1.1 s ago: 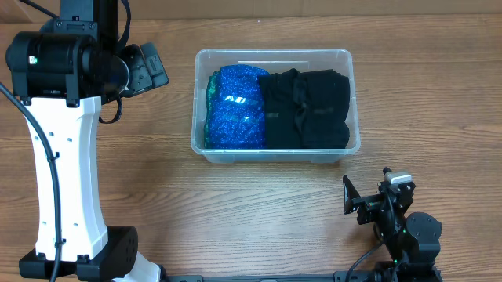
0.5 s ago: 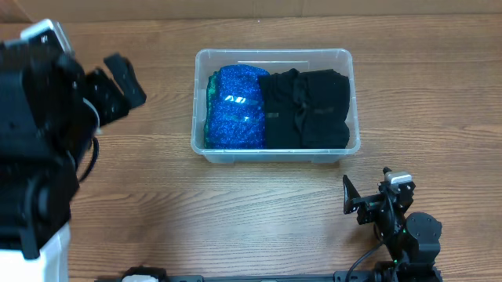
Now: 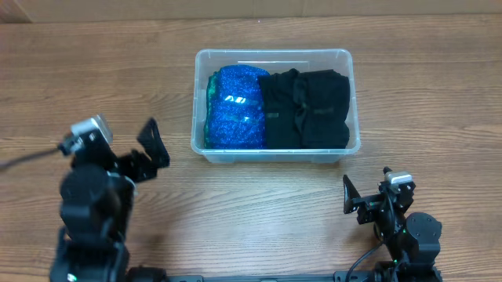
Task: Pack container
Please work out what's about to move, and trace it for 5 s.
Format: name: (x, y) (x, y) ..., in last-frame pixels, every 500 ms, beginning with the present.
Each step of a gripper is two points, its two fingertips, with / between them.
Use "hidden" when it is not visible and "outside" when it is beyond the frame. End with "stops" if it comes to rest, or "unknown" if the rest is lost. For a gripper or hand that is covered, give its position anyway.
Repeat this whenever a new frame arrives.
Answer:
left gripper: (152, 118)/(101, 120) (169, 165)/(130, 172) (173, 174)/(137, 180) stops

